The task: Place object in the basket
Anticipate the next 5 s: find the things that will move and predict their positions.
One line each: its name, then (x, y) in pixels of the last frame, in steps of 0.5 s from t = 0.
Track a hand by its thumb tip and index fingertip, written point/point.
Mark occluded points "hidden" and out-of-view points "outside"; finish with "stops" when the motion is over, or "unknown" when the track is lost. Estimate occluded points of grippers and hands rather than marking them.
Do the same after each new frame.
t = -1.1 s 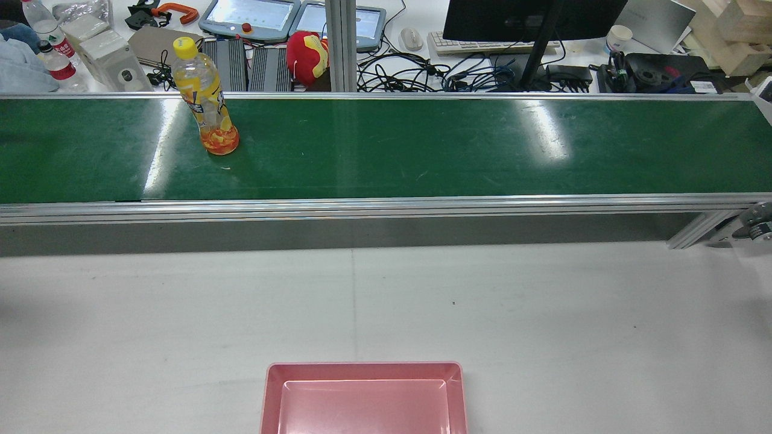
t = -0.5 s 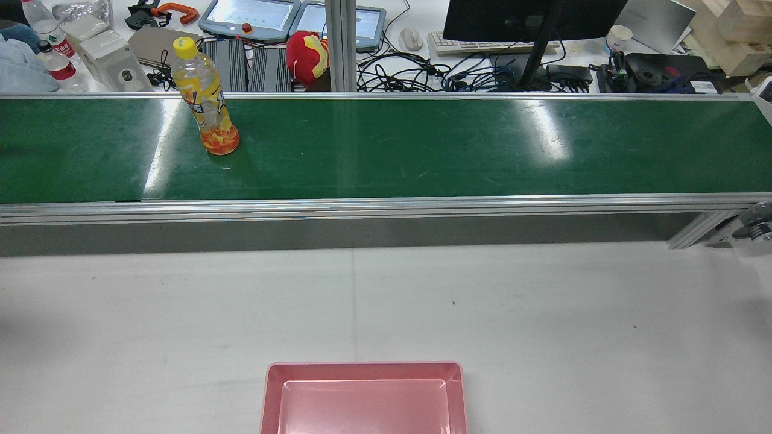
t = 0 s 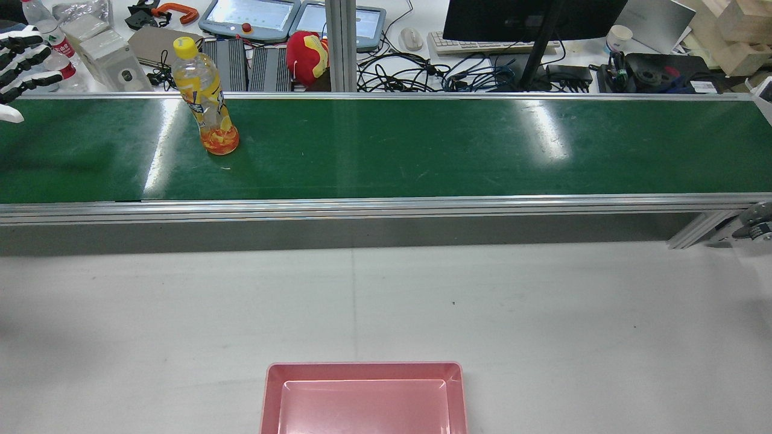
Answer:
yellow-capped plastic drink bottle: (206, 99) (206, 99) (206, 99) (206, 99) (206, 99) (206, 99) (189, 103) (223, 131) (288, 218) (325, 290) (332, 337)
five-fingered robot hand: (22, 118)/(41, 37) (78, 118)/(91, 39) (133, 117)/(141, 41) (187, 117)/(189, 42) (202, 110)/(204, 39) (218, 104)/(220, 36) (219, 94)/(221, 63) (255, 119)/(264, 97) (322, 212)/(343, 183) (362, 290)/(385, 256) (363, 353)/(397, 287)

